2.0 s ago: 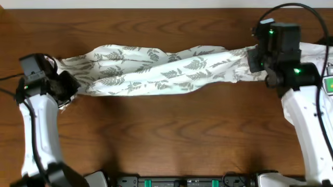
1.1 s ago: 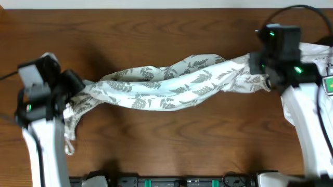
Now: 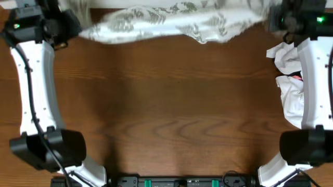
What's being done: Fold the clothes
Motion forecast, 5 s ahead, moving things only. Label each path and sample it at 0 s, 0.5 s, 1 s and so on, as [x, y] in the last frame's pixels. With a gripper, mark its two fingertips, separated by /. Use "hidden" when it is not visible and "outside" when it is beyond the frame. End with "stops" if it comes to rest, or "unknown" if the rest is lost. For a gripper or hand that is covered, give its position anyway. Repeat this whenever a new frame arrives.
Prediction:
white fern-print dress: [177, 22] [175, 44] [171, 62] [168, 65] [167, 65] [167, 65] [163, 67] [158, 68] [155, 70] stops
robot's left gripper: [73, 29]/[74, 28] [78, 66]/[81, 65] [78, 87]/[85, 85] [82, 83]/[83, 83] [94, 91]/[95, 91] [97, 89]/[98, 89] [84, 83]/[85, 82] [68, 85]/[70, 84] [78, 75]/[85, 71] [95, 76]/[104, 72] [95, 77]/[104, 74]
robot's right gripper: [280, 19]/[280, 19] [270, 67]/[270, 67] [266, 95]/[268, 95] [264, 99]/[268, 99] [265, 98]/[266, 98] [263, 98]/[265, 98] [261, 97]/[263, 97] [257, 91]/[260, 91] [258, 91]/[258, 91] [261, 102]/[261, 102] [253, 103]/[253, 103]

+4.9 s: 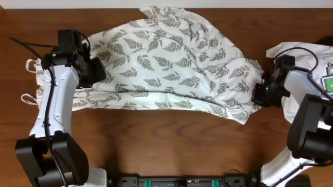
white fern-print dress: [154, 70] [155, 70] [161, 74] [162, 74] [162, 75] [162, 75] [162, 77] [161, 79] [160, 81] stops
robot's left gripper: [95, 77]/[104, 74] [95, 78]/[104, 75] [95, 83]/[106, 78] [90, 97]/[104, 91] [73, 107]/[85, 98] [74, 113]/[85, 104] [67, 133]/[76, 122] [64, 134]/[74, 120] [65, 133]/[75, 119] [68, 130]/[74, 122] [63, 125]/[67, 119]
robot's right gripper: [254, 103]/[254, 103] [265, 113]/[265, 113] [281, 123]/[281, 123] [283, 124]/[283, 124] [283, 124]/[283, 124] [283, 124]/[283, 124] [283, 123]/[283, 123] [282, 122]/[282, 122] [279, 120]/[279, 120] [274, 123]/[274, 123] [272, 128]/[272, 128]

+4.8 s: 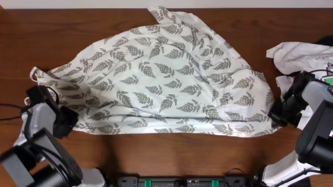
robot's left gripper: [68, 128]/[72, 123] [59, 125]/[67, 114] [58, 123]/[66, 112] [58, 123]/[66, 112] [58, 123]/[66, 111] [62, 96]/[73, 88] [63, 97]/[74, 88] [71, 94]/[83, 86] stops
robot's right gripper: [272, 125]/[272, 125] [272, 131]/[272, 131] [271, 134]/[271, 134] [274, 136]/[274, 136] [275, 132]/[275, 132] [247, 65]/[252, 65] [189, 21]/[198, 15] [168, 24]/[173, 20] [187, 21]/[192, 18] [192, 33]/[197, 29] [198, 32]/[203, 29]

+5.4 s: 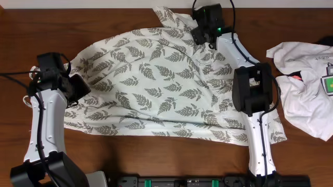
white fern-print dress: [161, 85] [161, 85] [161, 85] [162, 85] [164, 85] [168, 85] [176, 84] [185, 85] stops
robot's left gripper: [72, 95]/[84, 87] [72, 95]/[84, 87] [72, 95]/[84, 87] [71, 90]/[82, 82] [72, 80]/[83, 73] [77, 82]/[88, 76] [77, 81]/[87, 74] [76, 80]/[87, 73] [76, 79]/[87, 73] [74, 73]/[85, 67] [76, 73]/[85, 69]
robot's right gripper: [195, 33]/[208, 25] [197, 28]/[212, 20] [197, 32]/[211, 24] [206, 29]/[207, 28] [213, 32]/[213, 32] [228, 36]/[228, 36] [248, 44]/[248, 44] [264, 53]/[264, 53] [269, 52]/[271, 53] [265, 34]/[274, 39] [262, 38]/[272, 42]

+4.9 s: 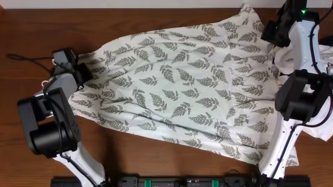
white fern-print dress: [188, 86] [175, 86] [169, 86] stops
robot's left gripper: [77, 75]/[86, 70] [56, 75]/[66, 68] [54, 76]/[71, 65] [54, 87]/[76, 73] [60, 105]/[82, 90] [62, 108]/[83, 93] stops
robot's right gripper: [262, 37]/[271, 41] [268, 30]/[278, 34] [264, 31]/[275, 35] [265, 41]/[277, 44] [267, 52]/[280, 54] [255, 60]/[269, 61] [233, 102]/[261, 105] [207, 149]/[229, 146] [207, 160]/[227, 153] [210, 164]/[231, 158] [209, 165]/[232, 159]

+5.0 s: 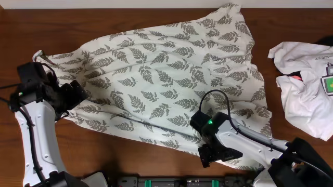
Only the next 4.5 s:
white fern-print dress: [169, 86] [169, 86] [169, 86] [169, 86] [169, 86] [169, 86] [169, 86] [168, 84] [166, 81] [165, 78]
robot's left gripper: [62, 109]/[83, 93] [62, 109]/[83, 93] [62, 109]/[83, 93] [62, 109]/[83, 93] [62, 109]/[83, 93] [62, 109]/[83, 93] [62, 109]/[83, 93] [62, 109]/[83, 93] [63, 110]/[85, 94] [68, 118]/[88, 101]
robot's right gripper: [209, 165]/[232, 159] [212, 166]/[233, 162] [204, 160]/[230, 164] [222, 139]/[245, 155] [233, 147]/[252, 167] [238, 154]/[247, 164] [243, 158]/[243, 158] [243, 138]/[243, 138] [243, 121]/[243, 121] [242, 110]/[242, 110]

